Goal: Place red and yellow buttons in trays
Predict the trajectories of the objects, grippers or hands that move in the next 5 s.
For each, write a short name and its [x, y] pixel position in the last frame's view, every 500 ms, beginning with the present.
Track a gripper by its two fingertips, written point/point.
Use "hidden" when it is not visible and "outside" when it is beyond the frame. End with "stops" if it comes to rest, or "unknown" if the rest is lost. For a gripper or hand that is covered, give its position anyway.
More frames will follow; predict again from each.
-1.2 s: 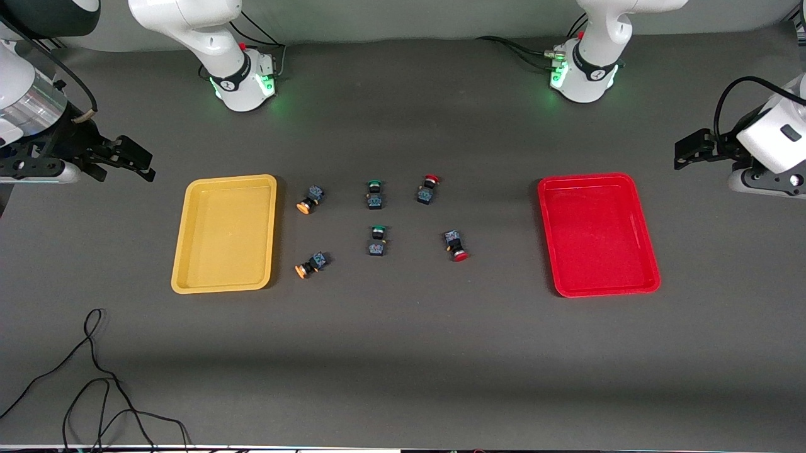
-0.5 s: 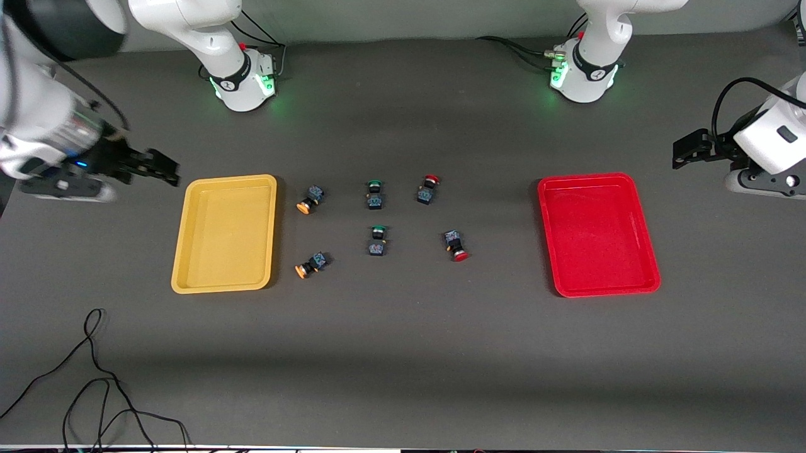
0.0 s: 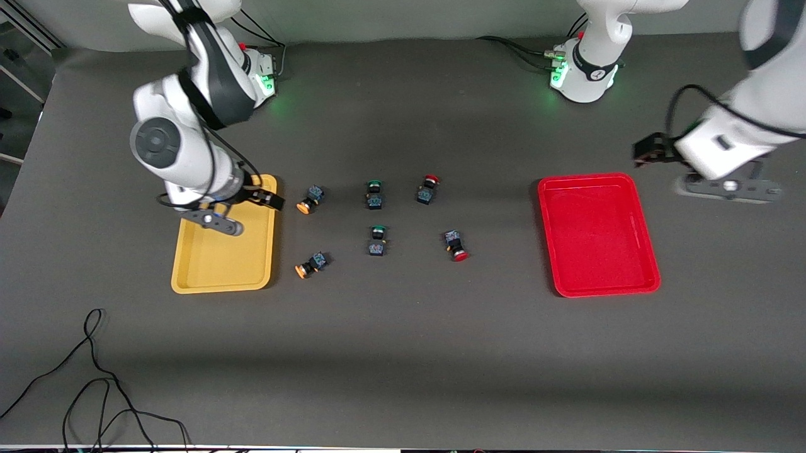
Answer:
yellow push button: [310, 200] [310, 200] [310, 200] [310, 200] [275, 202] [225, 204] [218, 209] hidden hidden hidden hidden
red push button: [427, 190] [427, 190] [427, 190] [427, 190] [427, 190] hidden hidden hidden [584, 227] [572, 234] [572, 234]
robot's left gripper: [641, 164]/[692, 169] [517, 150]/[564, 153] [434, 132]/[477, 135] [409, 158]/[443, 161] [414, 189]/[445, 190] [424, 197]/[439, 197] [435, 210]/[449, 207] [533, 219]/[548, 216] [576, 234]/[591, 231] [564, 240]/[588, 237] [571, 240]/[607, 234]
robot's right gripper: [241, 194]/[275, 206] [286, 190]/[312, 205] [296, 192]/[319, 207] [306, 200]/[315, 207] [284, 201]/[294, 208] [200, 206]/[211, 212] [214, 209]/[228, 218] [235, 223]/[259, 239] [289, 246]/[311, 266] [300, 257]/[320, 277] [307, 264]/[317, 274]

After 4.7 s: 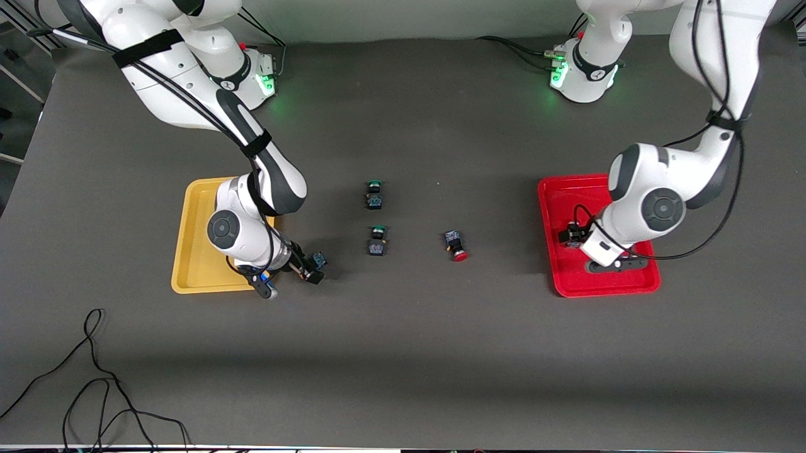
yellow push button: [311, 264] [311, 264] [252, 257] [223, 255] [232, 256] stops
red mushroom push button: [456, 245] [456, 245] hidden hidden hidden hidden [510, 234] [595, 218] [617, 227] stops
robot's left gripper: [567, 239]/[599, 235] [552, 244]/[589, 235] [465, 247]/[498, 232] [433, 257]/[462, 243] [437, 257]/[462, 244] [444, 254]/[454, 249] [479, 257]/[490, 251] [593, 229]/[606, 226] [613, 235]/[625, 235] [632, 235]/[668, 234] [688, 187]/[740, 189]
robot's right gripper: [302, 258]/[320, 276] [308, 265]/[317, 274] [262, 256]/[273, 266] [216, 255]/[228, 263] [224, 253]/[240, 264] [202, 247]/[227, 263] [172, 222]/[204, 234] [139, 205]/[177, 210] [109, 180]/[150, 182] stops

